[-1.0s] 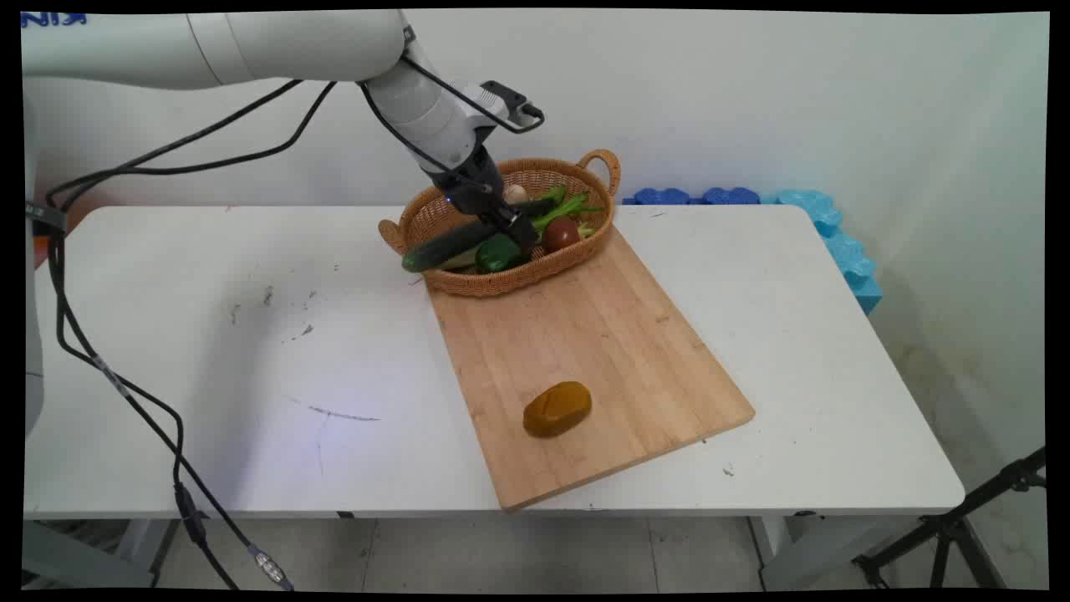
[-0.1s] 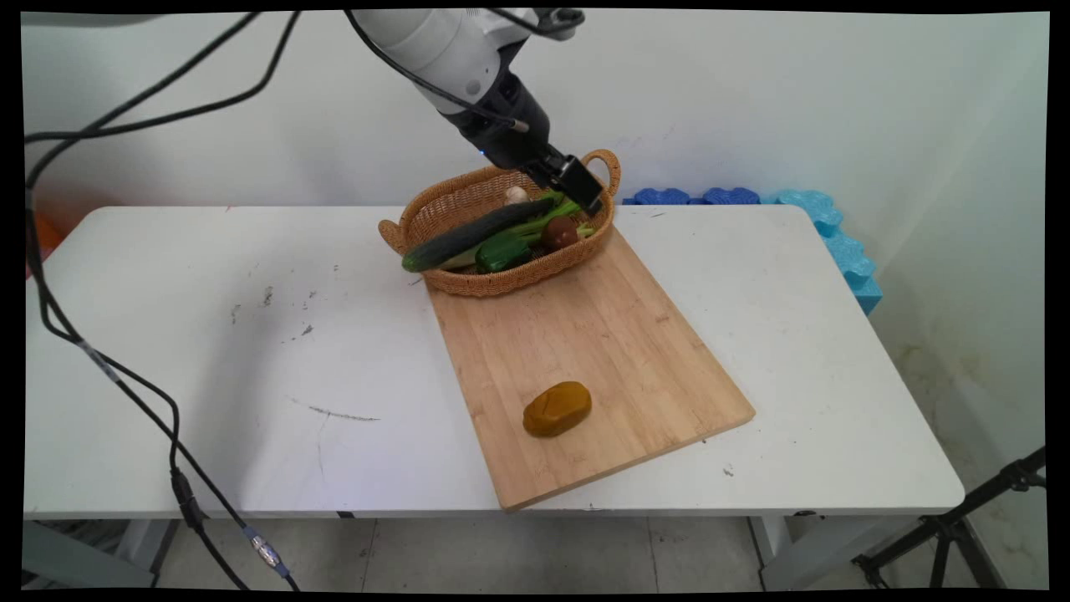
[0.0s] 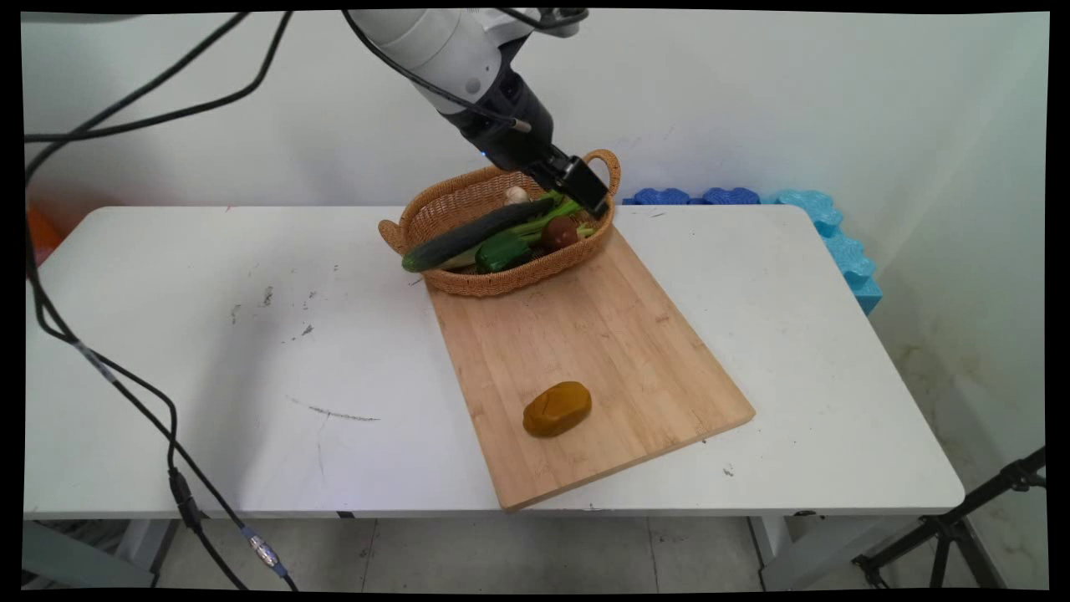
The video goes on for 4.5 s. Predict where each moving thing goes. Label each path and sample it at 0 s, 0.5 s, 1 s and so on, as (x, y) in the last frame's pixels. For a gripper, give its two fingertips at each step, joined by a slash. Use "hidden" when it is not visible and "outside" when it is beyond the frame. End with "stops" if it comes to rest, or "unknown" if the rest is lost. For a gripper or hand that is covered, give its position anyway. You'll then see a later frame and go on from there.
brown potato: (557, 408) (557, 408) (557, 408) (557, 408) (557, 408) (560, 405) (565, 375) (550, 304) (505, 236) (463, 199)
black robot gripper: (602, 214)/(578, 191) (619, 291)/(594, 259) (618, 366)/(592, 328) (609, 411)/(582, 370) (599, 427)/(573, 386) (590, 416)/(572, 387) (590, 383)/(573, 357) (577, 309)/(561, 285) (532, 238)/(517, 218) (490, 199)/(476, 182)

